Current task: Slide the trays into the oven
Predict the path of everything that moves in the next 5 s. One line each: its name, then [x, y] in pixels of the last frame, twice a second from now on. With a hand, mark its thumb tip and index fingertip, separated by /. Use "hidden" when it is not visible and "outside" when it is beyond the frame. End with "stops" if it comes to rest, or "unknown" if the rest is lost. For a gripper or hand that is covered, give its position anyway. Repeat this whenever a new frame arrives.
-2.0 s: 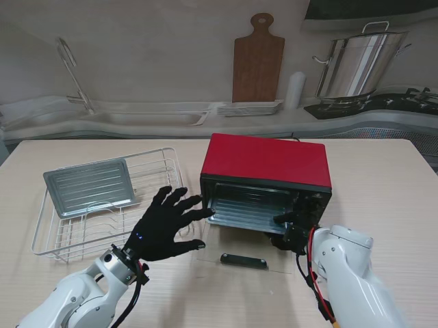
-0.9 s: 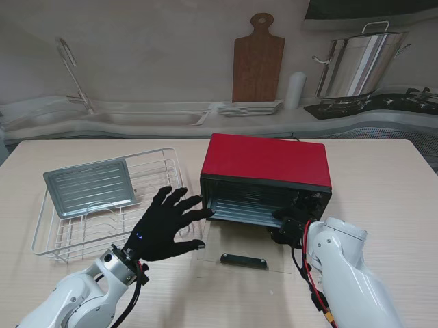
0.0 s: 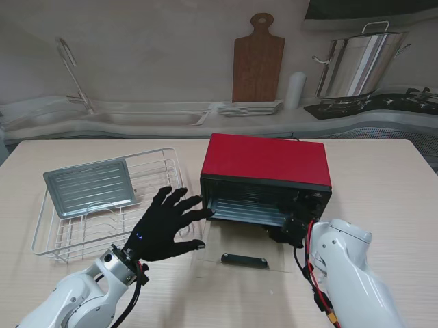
right hand: [279, 206]/[267, 219] [284, 206]/[267, 220] [291, 207]/[273, 223] [297, 210]/[280, 225] [302, 222]/[292, 231] [306, 227]/[299, 234] [305, 233]/[295, 231] [279, 238]/[272, 230] [249, 243]/[247, 230] [231, 246]/[230, 231] [228, 242]/[230, 226]

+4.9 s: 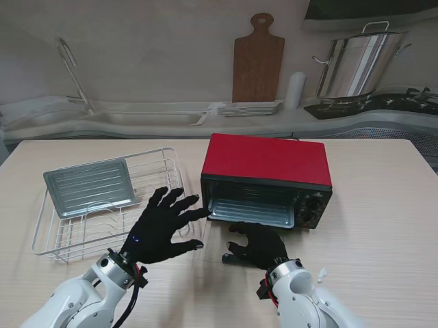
ribbed metal baking tray: [253, 204] [253, 199] [254, 192] [255, 187] hidden hidden hidden hidden hidden hidden hidden
left hand: [203, 245]/[211, 212] [203, 247]/[210, 212] [203, 247]/[211, 213] [203, 246]/[211, 213] [201, 246]/[210, 212] [201, 246]/[210, 212] [202, 248]/[209, 211] [203, 243]/[207, 206] [197, 235]/[198, 198] [152, 218]/[151, 184] [114, 193]/[110, 164]
right hand: [228, 244]/[229, 228] [230, 234]/[231, 219] [226, 225]/[228, 211] [223, 215]/[228, 204] [221, 208]/[229, 199] [222, 210]/[232, 197] [230, 224]/[236, 207] [240, 232]/[245, 205] [245, 236]/[245, 203] [247, 233]/[246, 200] [248, 232]/[247, 199]

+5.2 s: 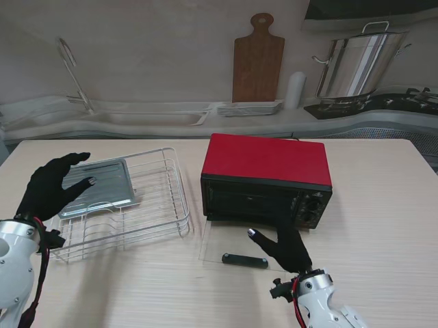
ribbed metal baking tray: [90, 188] [90, 188] [90, 188] [90, 188] [90, 188] [90, 188] [92, 188] [91, 187] [86, 184] [83, 176] [95, 178]
left hand: [95, 180]/[90, 154] [74, 174]/[68, 152] [65, 171]/[57, 151] [70, 169]/[62, 152] [72, 172]/[67, 159] [73, 176]/[70, 167] [70, 176]/[71, 167] [68, 175]/[69, 168] [64, 172]/[64, 164] [60, 163]/[59, 156] [70, 168]/[68, 160]

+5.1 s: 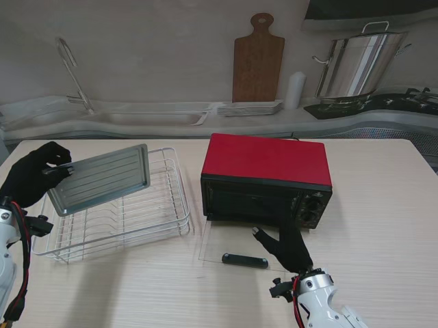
ribbed metal baking tray: [99, 179] [127, 194] [159, 209] [179, 214] [199, 217] [210, 218] [211, 219] [214, 219] [217, 218] [227, 219] [240, 223]
left hand: [73, 169]/[70, 162] [100, 183]/[96, 176] [131, 196]/[128, 189] [151, 198]/[149, 191] [171, 199]/[168, 191] [181, 198]/[179, 190] [182, 196]/[183, 190] [179, 195]/[184, 169] [173, 196]/[178, 157] [173, 210]/[175, 167] [186, 225]/[189, 183]
right hand: [253, 230]/[253, 197] [253, 230]/[255, 198] [247, 236]/[257, 205] [237, 239]/[249, 208] [231, 240]/[242, 216] [235, 235]/[241, 223] [236, 235]/[242, 225] [238, 232]/[245, 223] [242, 229]/[248, 220] [252, 229]/[258, 221] [265, 233]/[268, 228]

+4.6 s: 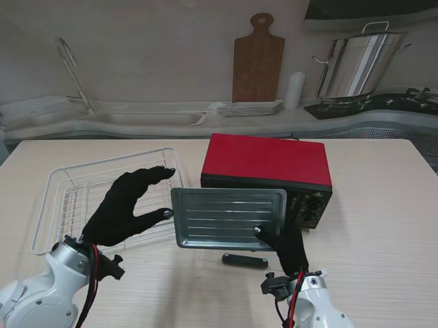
ribbed metal baking tray: [229, 219] [243, 223] [251, 233] [248, 242] [244, 245] [242, 242] [244, 238] [245, 236] [247, 236] stops
left hand: [173, 213]/[175, 170] [189, 228]/[192, 186] [202, 237]/[209, 199] [213, 231]/[221, 194] [218, 226]/[227, 190] [217, 223]/[227, 188] [219, 219]/[230, 184] [219, 215]/[231, 180] [217, 216]/[229, 181] [215, 215]/[226, 181] [214, 214]/[225, 179]
right hand: [254, 229]/[260, 221] [267, 234]/[269, 230] [275, 243]/[273, 241] [271, 252]/[268, 253] [268, 255]/[264, 259] [266, 254]/[261, 259] [266, 249]/[261, 255] [267, 247]/[261, 252] stops

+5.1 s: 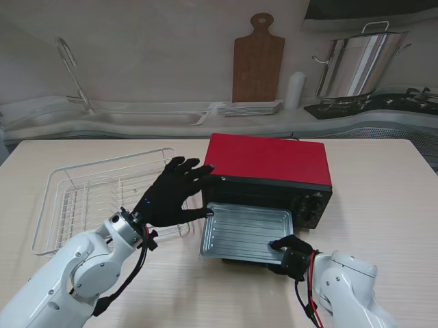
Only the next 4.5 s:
ribbed metal baking tray: [247, 233] [248, 232] [249, 229] [249, 228] [248, 228] [248, 226] [248, 224] [248, 223] [248, 219] [248, 218]
right hand: [269, 244]/[264, 249] [270, 242]/[264, 248] [271, 239]/[265, 245] [270, 238]/[265, 243] [269, 237]/[264, 243] [269, 236]/[264, 241] [269, 234]/[264, 240] [268, 233]/[263, 238] [268, 229]/[262, 234] [268, 227]/[262, 232]

